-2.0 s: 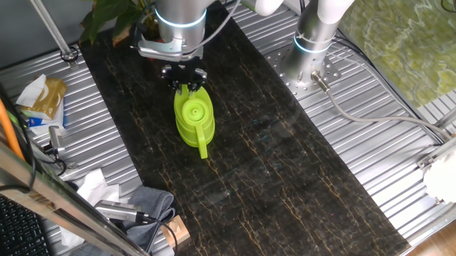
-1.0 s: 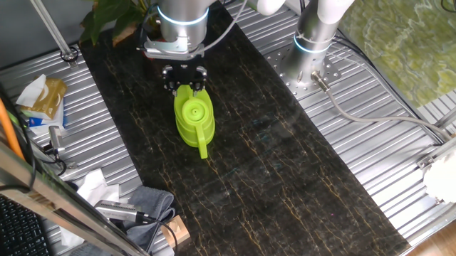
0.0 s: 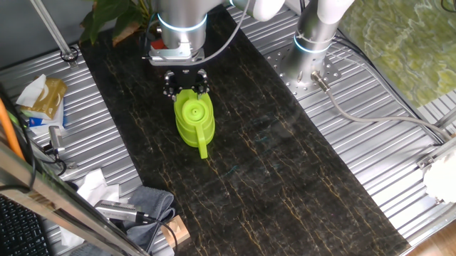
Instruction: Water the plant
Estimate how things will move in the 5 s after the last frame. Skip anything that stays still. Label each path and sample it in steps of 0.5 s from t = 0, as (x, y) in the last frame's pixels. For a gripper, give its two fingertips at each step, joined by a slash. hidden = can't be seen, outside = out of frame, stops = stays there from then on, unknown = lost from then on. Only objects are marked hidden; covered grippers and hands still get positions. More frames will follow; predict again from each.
gripper: (196, 98)/(176, 99) (198, 96)/(178, 98) (199, 95)/(180, 97) (200, 98)/(181, 99) (200, 99)/(181, 100) (199, 100)/(180, 101) (200, 100)/(181, 101) (198, 101)/(183, 101) (193, 101)/(188, 102) stops

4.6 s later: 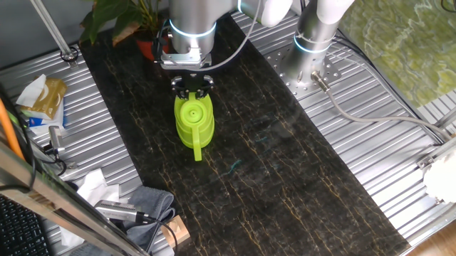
green watering can: (193, 114) (192, 116) (192, 117) (191, 120) stops
gripper: (194, 101)/(189, 101) (194, 101)/(189, 102) (192, 104)/(187, 104) (192, 107)/(186, 107) (194, 111)/(188, 111) stops

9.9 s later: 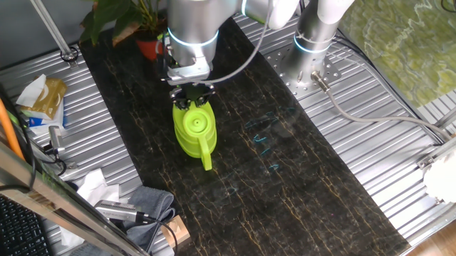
green watering can: (192, 121) (192, 121) (192, 121) (192, 121) (192, 121) (192, 120) (190, 118) (187, 113) (185, 110) (184, 107) (184, 103)
gripper: (194, 109)/(188, 110) (194, 110)/(188, 111) (194, 109)/(188, 111) (194, 109)/(189, 111) (194, 109)/(189, 111) (194, 109)/(189, 111) (193, 108)/(187, 110) (188, 101)/(183, 103) (185, 98)/(180, 100) (186, 92)/(180, 93) (185, 87)/(180, 89)

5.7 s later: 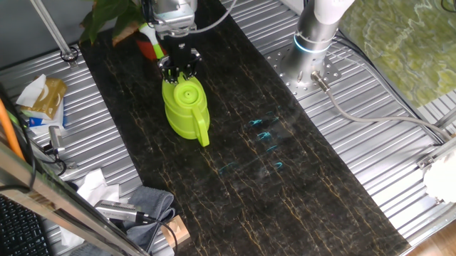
green watering can: (183, 99) (182, 95) (182, 93) (182, 94) (182, 94) (181, 94) (181, 93) (180, 92) stops
gripper: (183, 85)/(178, 86) (183, 81)/(177, 83) (182, 78)/(176, 80) (182, 78)/(177, 80) (182, 78)/(176, 80) (181, 77)/(176, 78) (180, 76)/(175, 77) (179, 73)/(174, 74) stops

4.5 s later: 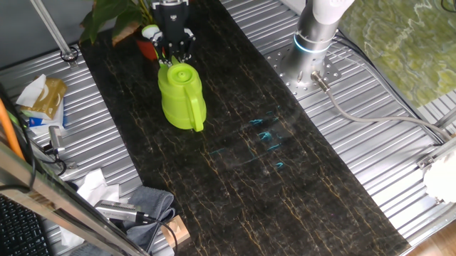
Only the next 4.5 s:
green watering can: (180, 90) (180, 89) (180, 88) (180, 87) (180, 85) (180, 84) stops
gripper: (179, 71)/(173, 72) (178, 70)/(173, 71) (178, 68)/(173, 69) (178, 65)/(172, 66) (177, 64)/(172, 65) (178, 63)/(172, 64) stops

